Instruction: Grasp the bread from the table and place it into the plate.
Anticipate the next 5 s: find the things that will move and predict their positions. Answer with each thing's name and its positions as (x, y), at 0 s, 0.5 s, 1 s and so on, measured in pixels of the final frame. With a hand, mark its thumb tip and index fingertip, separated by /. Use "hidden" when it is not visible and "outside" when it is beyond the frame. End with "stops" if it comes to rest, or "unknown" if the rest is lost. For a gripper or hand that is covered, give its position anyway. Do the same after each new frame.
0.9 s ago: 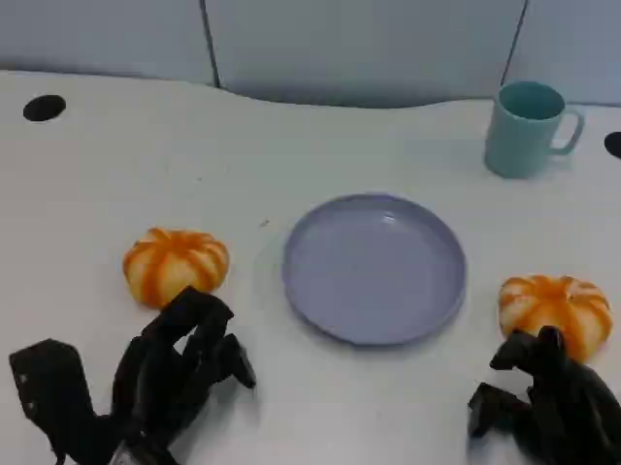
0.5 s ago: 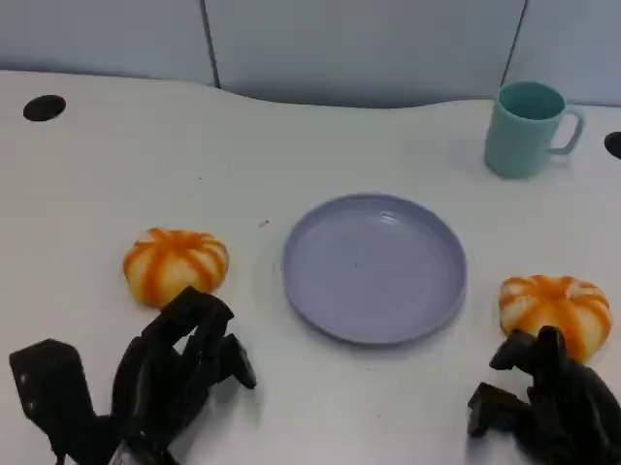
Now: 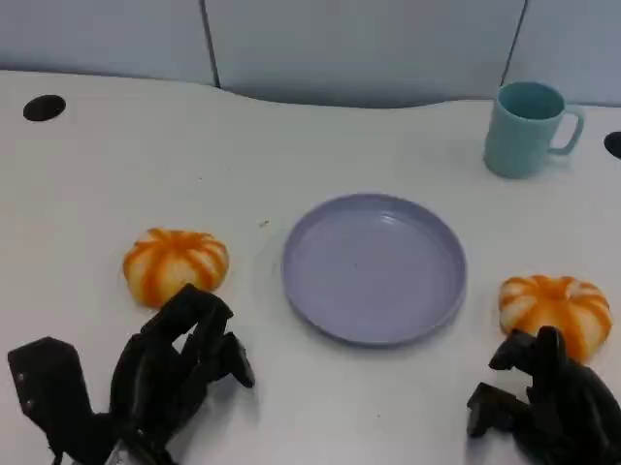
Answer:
orange striped bread roll: (176, 268) (176, 268) (176, 268) (176, 268) (176, 268) (178, 269) (185, 270) (191, 263) (222, 233) (289, 223) (355, 214)
left robot hand: (251, 385)/(230, 314) (243, 339)/(237, 267) (222, 314)/(239, 215) (208, 308)/(225, 208) (194, 303)/(208, 214) (191, 300)/(202, 233) (195, 297)/(207, 243) (201, 292)/(212, 242) (227, 270)/(237, 219) (287, 261)/(304, 208) (347, 252)/(371, 197)
right robot hand: (473, 434)/(491, 365) (469, 433)/(487, 363) (462, 429)/(480, 359) (461, 432)/(479, 363) (461, 436)/(478, 367) (465, 445)/(484, 374) (468, 451)/(489, 381) (468, 455)/(490, 383) (468, 453)/(489, 382) (465, 452)/(486, 382) (463, 451)/(483, 381)

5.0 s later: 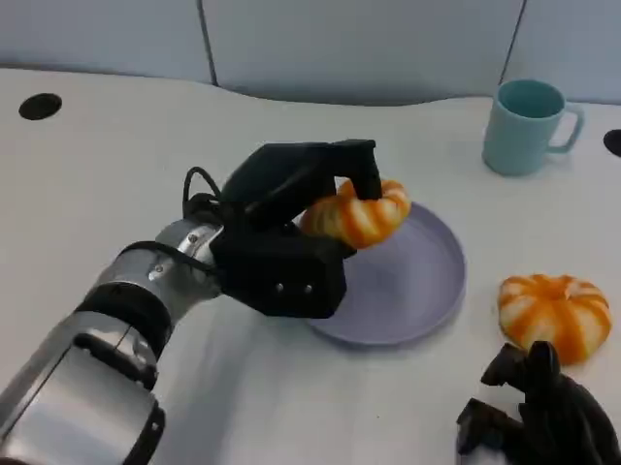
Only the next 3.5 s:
orange striped bread roll: (355, 214) (353, 254) (354, 281) (357, 285) stops
left robot hand: (347, 252)/(371, 197) (340, 278)/(381, 225) (333, 290)/(385, 225) (325, 276)/(360, 198) (313, 254)/(306, 191) (299, 264)/(267, 209) (282, 322)/(250, 266) (265, 381)/(234, 322)

